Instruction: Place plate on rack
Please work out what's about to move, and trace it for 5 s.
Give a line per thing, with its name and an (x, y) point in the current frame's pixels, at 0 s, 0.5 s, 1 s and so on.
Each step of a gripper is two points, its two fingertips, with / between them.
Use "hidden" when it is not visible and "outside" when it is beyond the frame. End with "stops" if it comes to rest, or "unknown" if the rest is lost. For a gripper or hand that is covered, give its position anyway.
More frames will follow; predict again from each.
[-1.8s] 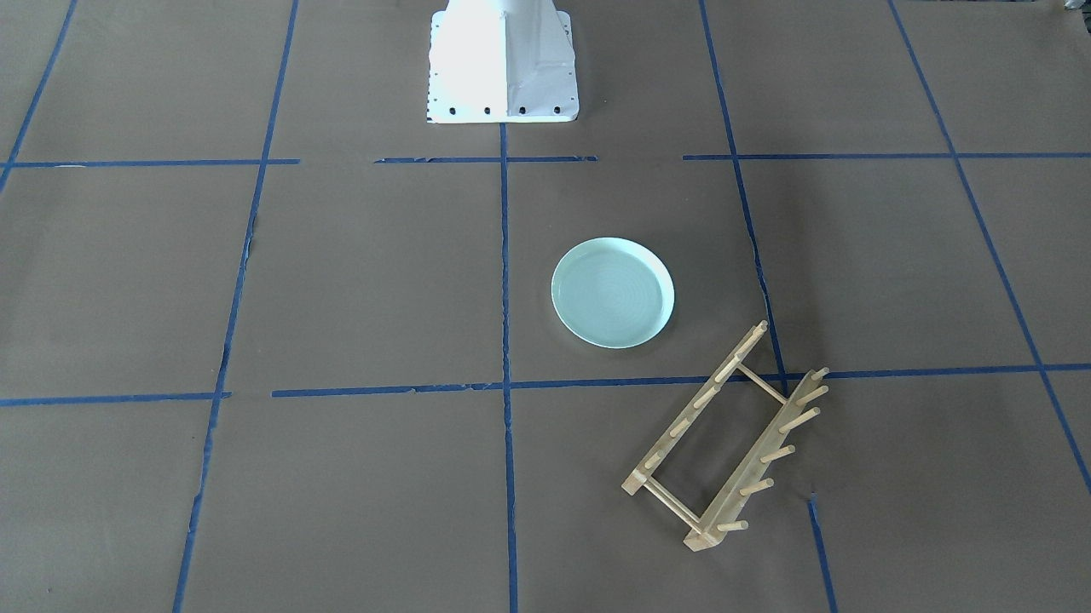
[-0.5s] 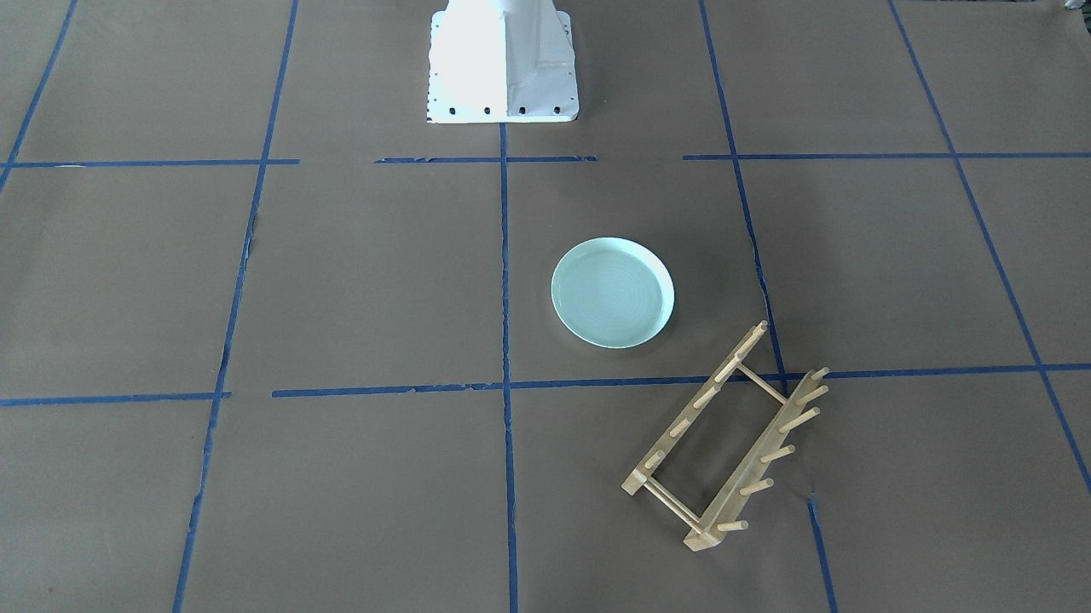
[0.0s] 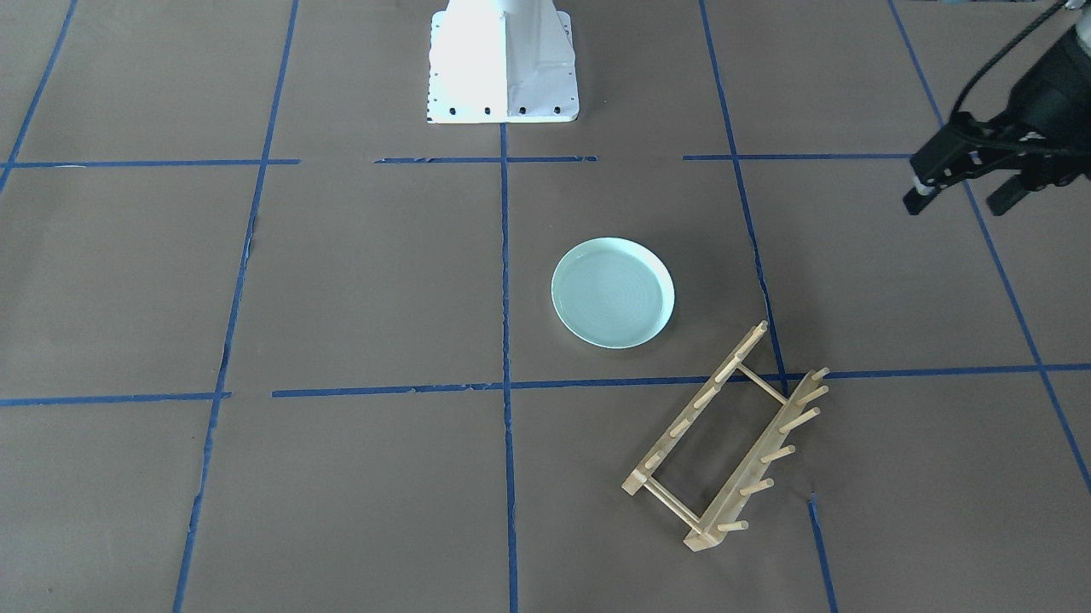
pale turquoise plate: (612, 293) (612, 293) (612, 293) (612, 293) (612, 293) (612, 293) (612, 293) (613, 291) (617, 274) (632, 262) (688, 266)
robot's left gripper: (989, 210)/(911, 208) (785, 202)/(711, 207) (685, 209)/(615, 216) (633, 254)/(569, 259) (596, 285)/(538, 290) (589, 294)/(532, 298) (583, 294)/(534, 298) (565, 297)/(547, 298) (548, 285)/(546, 285) (568, 239)/(566, 239) (641, 197)/(638, 196)

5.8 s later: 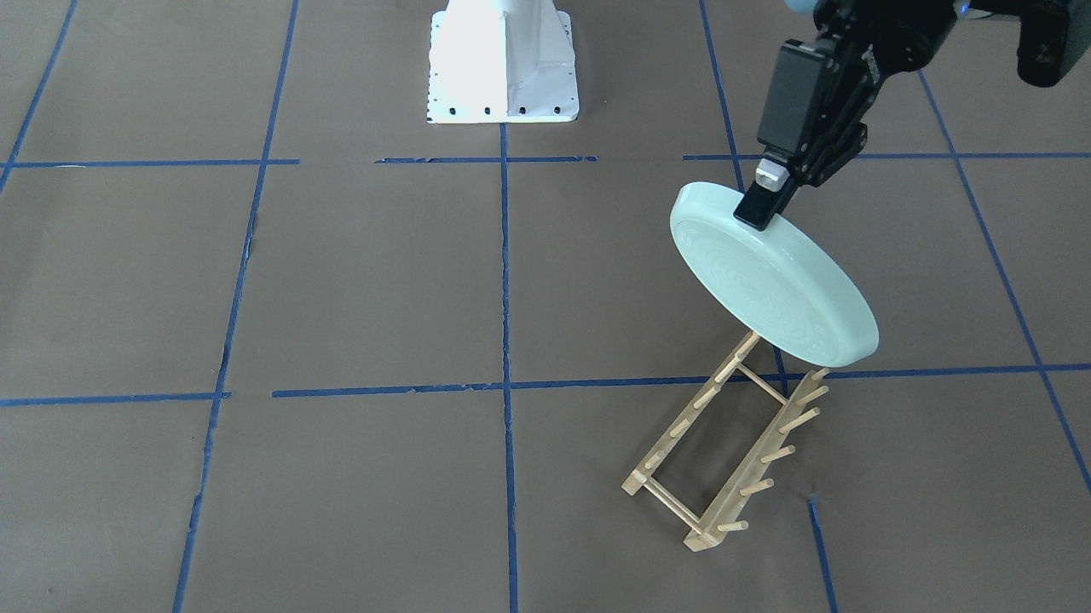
pale turquoise plate: (774, 274) (779, 351) (782, 423) (756, 429) (743, 435) (736, 442) (732, 450) (727, 457) (722, 464) (717, 471) (714, 475)
robot's left gripper: (757, 231)/(756, 230) (829, 315)/(830, 314) (812, 390)/(813, 389) (769, 413)/(770, 413) (756, 416)/(757, 416) (756, 432)/(756, 432) (755, 444)/(755, 444) (742, 442)/(744, 443) (743, 433)/(748, 435) (753, 433)/(739, 427) (797, 426)/(741, 410)

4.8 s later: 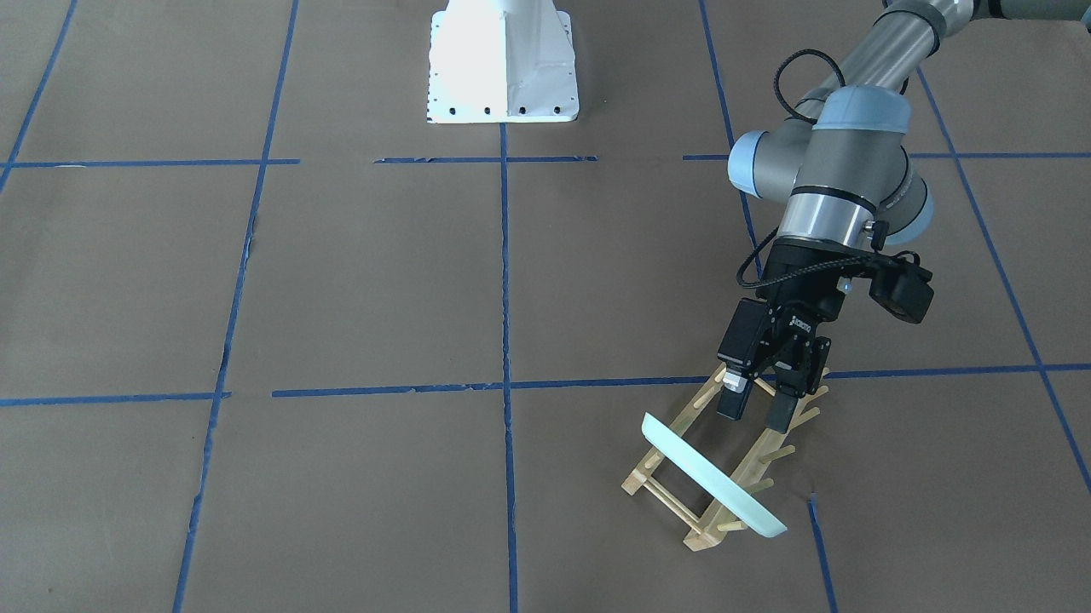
robot's left gripper: (773, 433)/(730, 420) (880, 419)/(809, 397) (1052, 423)/(954, 401) (1084, 386)/(994, 368) outside/(1055, 307) outside outside stops

